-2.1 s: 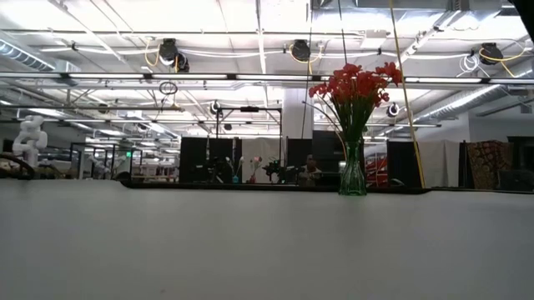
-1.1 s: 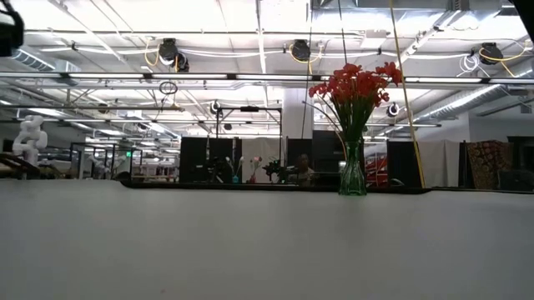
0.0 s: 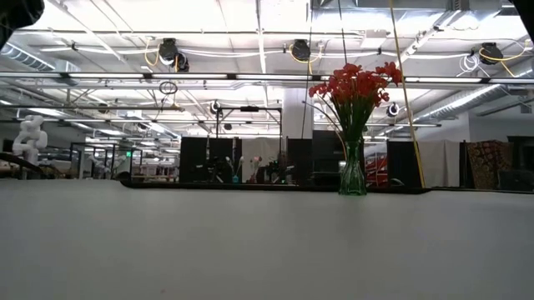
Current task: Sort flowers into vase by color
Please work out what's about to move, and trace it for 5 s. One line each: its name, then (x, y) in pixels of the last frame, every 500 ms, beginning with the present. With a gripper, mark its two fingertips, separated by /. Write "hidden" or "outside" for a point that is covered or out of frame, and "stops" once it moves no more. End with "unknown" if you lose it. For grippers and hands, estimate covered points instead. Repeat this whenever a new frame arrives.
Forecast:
robot's left gripper: outside outside outside outside outside outside outside (142, 15)/(142, 14) (143, 36)/(143, 36) (121, 56)/(121, 56) (115, 60)/(115, 60)
robot's right gripper: outside outside outside outside outside (210, 3)/(210, 3) (189, 50)/(189, 50) (262, 60)/(262, 60) (332, 30)/(332, 30) (343, 43)/(343, 43) (377, 45)/(377, 45)

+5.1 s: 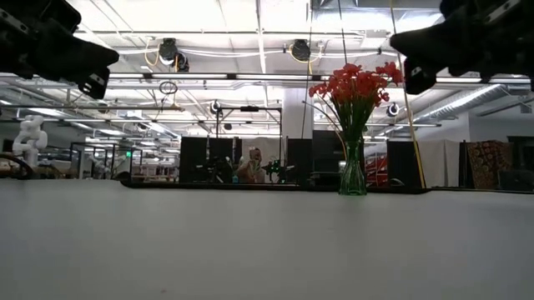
robot's left gripper: (116, 59)/(116, 59) (120, 71)/(120, 71) (122, 72)/(121, 72) (122, 70)/(122, 69) (125, 68)/(125, 68) (123, 62)/(123, 62) (123, 66)/(123, 66) (126, 68)/(125, 68) stops
robot's right gripper: (387, 40)/(387, 40) (399, 59)/(399, 59) (407, 64)/(407, 64) (421, 67)/(421, 67) (422, 75)/(422, 75) stops

